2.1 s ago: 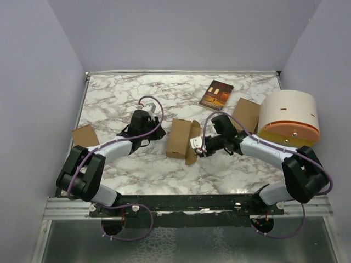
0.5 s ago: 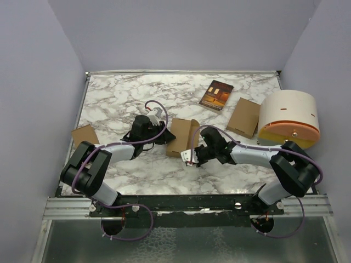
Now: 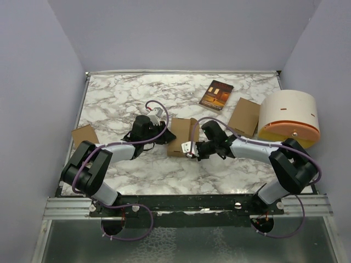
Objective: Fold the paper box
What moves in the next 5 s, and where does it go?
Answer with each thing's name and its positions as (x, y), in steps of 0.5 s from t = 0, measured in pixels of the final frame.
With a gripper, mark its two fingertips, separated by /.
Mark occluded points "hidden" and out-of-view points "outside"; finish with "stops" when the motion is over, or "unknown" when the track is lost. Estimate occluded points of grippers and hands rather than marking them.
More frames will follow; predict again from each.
robot's left gripper: (173, 136)/(175, 136) (173, 136)/(175, 136) (173, 136)/(175, 136) (173, 136)/(175, 136) (173, 136)/(175, 136) (173, 135)/(175, 135) (168, 131)/(174, 131) (164, 138)/(169, 138) (167, 138)/(170, 138) stops
robot's right gripper: (190, 157)/(190, 155) (191, 156)/(191, 155) (192, 156)/(192, 155) (191, 155)/(191, 154) (188, 157)/(188, 156) (186, 156)/(186, 155) (186, 156)/(186, 155) (185, 156)/(185, 155) (185, 155)/(185, 154) (185, 155)/(185, 153) (189, 150)/(188, 145)

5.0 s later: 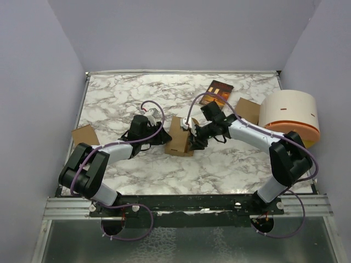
brown cardboard box: (181, 136) (182, 137) (182, 137) (182, 137) (184, 139) (186, 140) (185, 142) (185, 142) (176, 138) (171, 133) (170, 132)
robot's left gripper: (167, 138)/(172, 138) (164, 129)/(172, 130) (162, 127)/(170, 127) (162, 132)/(164, 132) (167, 121)/(170, 121) (187, 115)/(190, 115) (202, 122)/(204, 123) (168, 109)/(171, 110) (139, 126)/(143, 126) (140, 136)/(143, 135) (151, 149)/(152, 149)
robot's right gripper: (189, 149)/(189, 144) (199, 134)/(201, 126) (193, 120)/(197, 109) (196, 116)/(199, 112) (196, 109)/(197, 108) (203, 124)/(202, 119) (202, 151)/(198, 142) (191, 154)/(190, 153) (173, 150)/(172, 149) (158, 135)/(157, 130) (180, 106)/(182, 103)

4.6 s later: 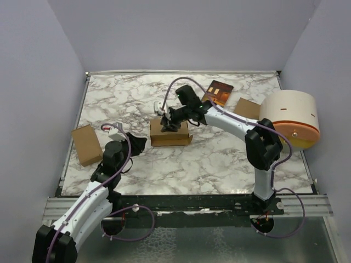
robot's left gripper: (143, 139)/(146, 138) (152, 151)/(153, 151) (156, 149)/(157, 149) (153, 140)/(155, 140) (150, 139)/(153, 139) (159, 141)/(164, 142) (173, 150)/(180, 155) (170, 151)/(176, 158) (171, 152)/(177, 159) (173, 152)/(177, 157) (173, 153)/(175, 155)
robot's right gripper: (162, 131)/(161, 124) (179, 108)/(180, 105) (180, 115)/(181, 113) (187, 127)/(187, 125) (190, 133)/(191, 130) (191, 128)/(193, 120) (190, 132)/(193, 127) (189, 133)/(192, 129) stops

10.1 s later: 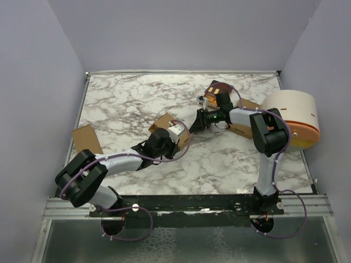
robot's left gripper: (179, 150)/(179, 150) (177, 146)/(182, 149) (155, 141)/(162, 141) (154, 147)/(164, 142) (164, 152)/(174, 141) (171, 151)/(179, 141) (177, 146)/(178, 145) (173, 150)/(179, 143) (149, 143)/(157, 132) (151, 134)/(158, 125) (156, 125)/(157, 124)

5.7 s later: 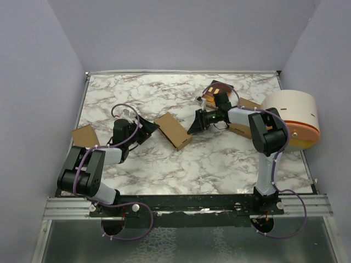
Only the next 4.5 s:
robot's left gripper: (151, 133)/(158, 126) (169, 144)/(174, 138) (175, 148)/(180, 143) (176, 148)/(179, 144) (176, 149)/(179, 144) (176, 148)/(179, 145) (177, 148)/(178, 146) (177, 148)/(179, 146) (177, 148)/(179, 146) (177, 148)/(180, 143)

